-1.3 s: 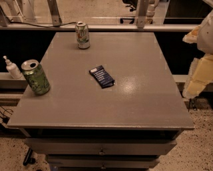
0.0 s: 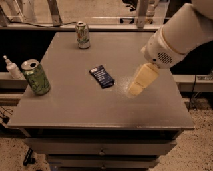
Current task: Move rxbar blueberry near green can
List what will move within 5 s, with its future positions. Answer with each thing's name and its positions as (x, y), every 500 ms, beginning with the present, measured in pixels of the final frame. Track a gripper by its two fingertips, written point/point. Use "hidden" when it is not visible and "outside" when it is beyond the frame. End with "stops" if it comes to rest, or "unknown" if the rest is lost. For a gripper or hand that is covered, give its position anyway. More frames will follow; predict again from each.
dark blue snack bar: (102, 77) (102, 77) (102, 77) (102, 77) (102, 77) (102, 77) (102, 77) (102, 75) (101, 73) (87, 72) (76, 76)
robot gripper with yellow fingers: (130, 95)/(142, 50) (107, 97)/(124, 58) (92, 100)/(110, 63) (86, 101)/(103, 66) (88, 97)/(104, 66) (91, 93)/(105, 66) (94, 88)/(104, 68) (98, 81)/(103, 70) (97, 76)/(101, 70) (84, 74)/(88, 68) (73, 78)/(77, 71)

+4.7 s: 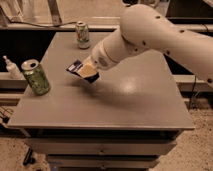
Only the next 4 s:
dark blue snack bar: (83, 71) (73, 78) (63, 85) (57, 89) (59, 89) (61, 85) (64, 81) stops
robot gripper with yellow fingers: (80, 74)/(83, 67) (70, 81)/(74, 73) (60, 88)/(64, 80) (53, 93)/(58, 84) (53, 94)/(58, 83) (52, 100)/(63, 77) (60, 105)/(77, 67) (81, 96)/(94, 57) (104, 91)/(112, 52)

